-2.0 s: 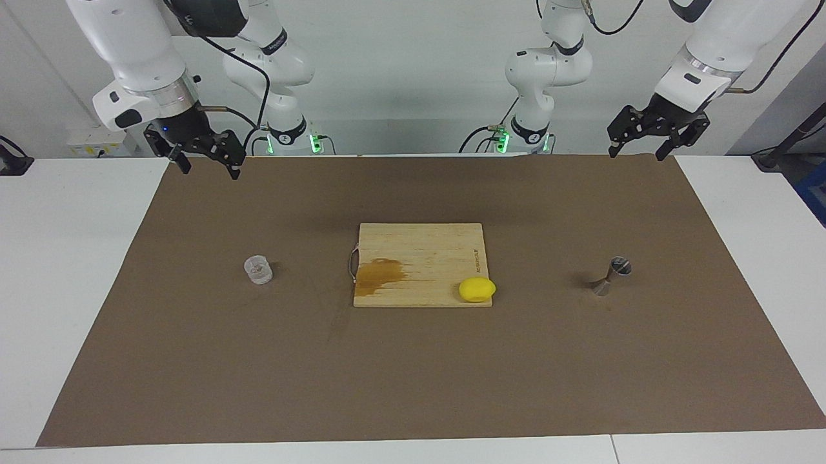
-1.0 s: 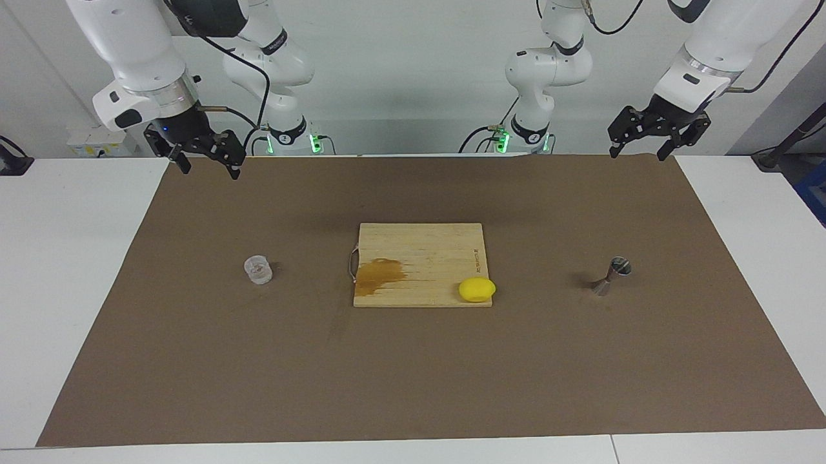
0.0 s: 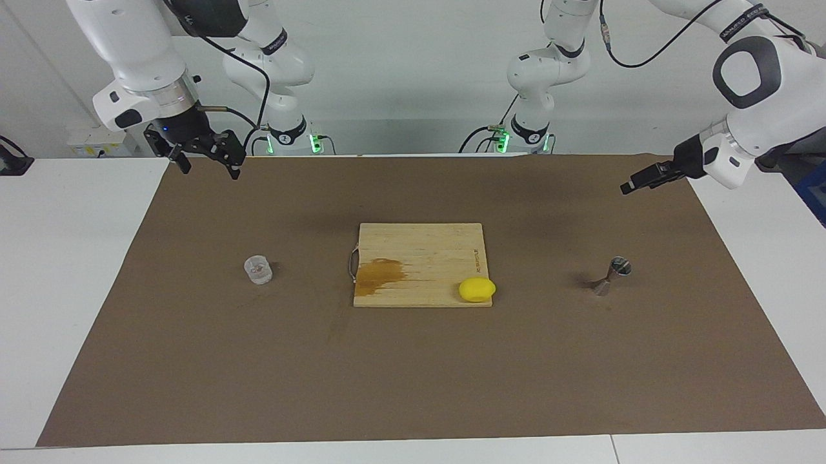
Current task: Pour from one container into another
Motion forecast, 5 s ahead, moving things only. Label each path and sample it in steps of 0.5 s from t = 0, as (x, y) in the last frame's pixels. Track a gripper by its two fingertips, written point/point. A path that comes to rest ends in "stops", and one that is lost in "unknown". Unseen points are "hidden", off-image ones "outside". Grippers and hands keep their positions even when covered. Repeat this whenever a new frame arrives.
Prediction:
metal jigger: (612, 276) (612, 276) (612, 276) (612, 276) (612, 276) (612, 276) (612, 276) (612, 276) (612, 276) (608, 275) (575, 270)
robot's left gripper: (629, 205)/(641, 192) (644, 235)/(626, 211) (659, 254)/(625, 231) (650, 261)/(615, 239) (640, 271)/(605, 250) (643, 274)/(608, 254) (641, 276)/(607, 257) (636, 277)/(607, 260) (630, 277)/(608, 264) (629, 276)/(609, 266) (591, 271)/(574, 256)

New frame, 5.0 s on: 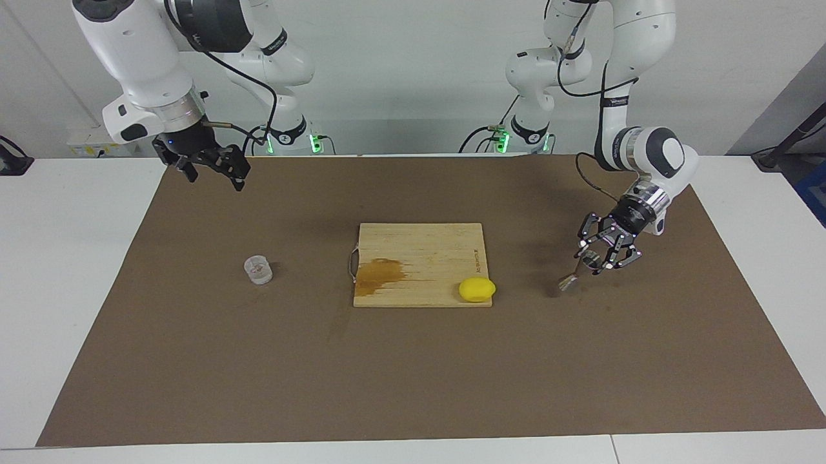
metal jigger: (578, 271) (542, 261) (425, 244) (399, 251) (385, 255) stops
robot's left gripper: (596, 272)/(579, 257) (502, 246)/(489, 228) (430, 247)/(417, 229) (394, 257)/(384, 240) (385, 256)/(376, 240) (381, 256)/(372, 240) (382, 257)/(373, 239) (389, 260)/(373, 230) (392, 239)/(375, 209) (490, 263)/(473, 243) (590, 267)/(577, 257)
robot's right gripper: (195, 178)/(239, 187) (196, 178)/(239, 187) (197, 176)/(237, 189) (212, 181)/(234, 206) (218, 202)/(220, 233) (226, 232)/(219, 264) (235, 248)/(227, 280) (251, 255)/(243, 285) (260, 254)/(252, 283) (265, 257)/(258, 284) (266, 264)/(262, 280)

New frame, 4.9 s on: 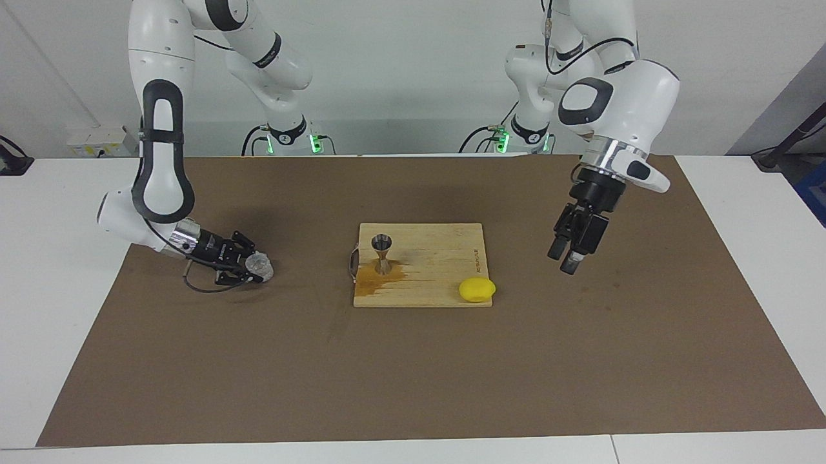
small clear glass: (259, 267) (260, 265) (275, 259) (301, 252) (327, 249) (346, 247) (360, 246) stops
robot's left gripper: (569, 269)/(554, 257) (609, 233)/(620, 218) (603, 186)/(643, 184) (616, 157)/(660, 157) (611, 159)/(654, 159) (607, 151)/(649, 152) (610, 147)/(652, 147) stops
robot's right gripper: (266, 263)/(261, 280) (265, 263)/(260, 279) (289, 252)/(285, 269) (310, 248)/(307, 265) (334, 247)/(332, 264) (346, 248)/(343, 265) (358, 247)/(355, 264) (360, 247)/(358, 263) (360, 247)/(360, 262) (356, 249)/(357, 264) (364, 245)/(366, 259)

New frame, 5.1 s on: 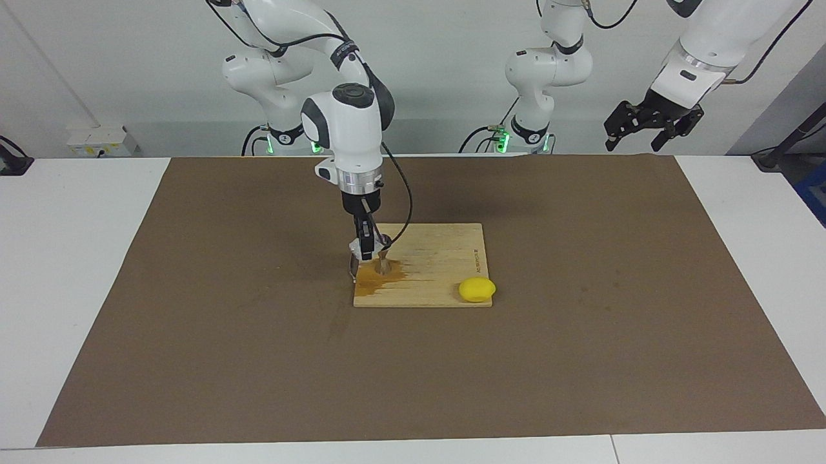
small clear glass: (365, 247) (362, 246) (360, 242) (365, 240) (365, 240) (365, 237) (359, 238) (313, 254) (287, 260) (265, 268) (258, 271)
robot's right gripper: (363, 245)/(366, 259) (357, 244)/(361, 257) (355, 241)/(361, 254) (361, 238)/(365, 251) (362, 237)/(365, 251) (363, 237)/(364, 252) (356, 240)/(354, 256) (317, 252)/(312, 270) (283, 260)/(277, 277) (264, 267)/(259, 284) (262, 259)/(253, 290)

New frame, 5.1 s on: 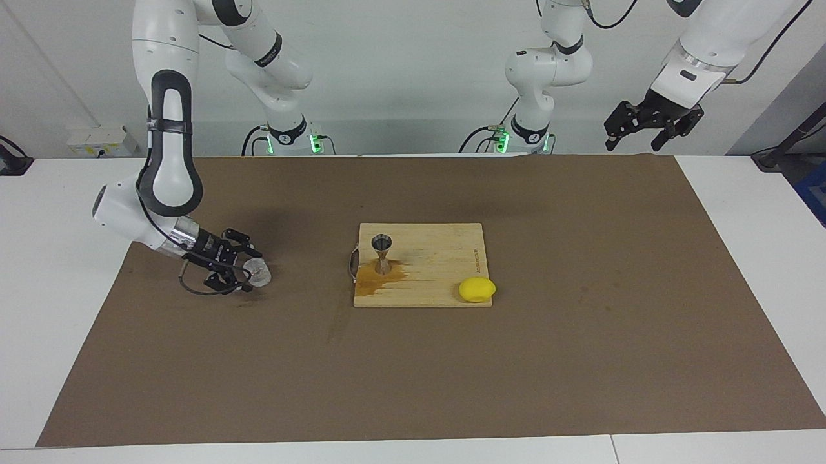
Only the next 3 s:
robot's right gripper: (260, 258)/(251, 289) (236, 245)/(230, 275) (264, 228)/(284, 247) (241, 213)/(275, 224) (204, 189)/(247, 196) (187, 172)/(234, 176) (196, 172)/(241, 176)

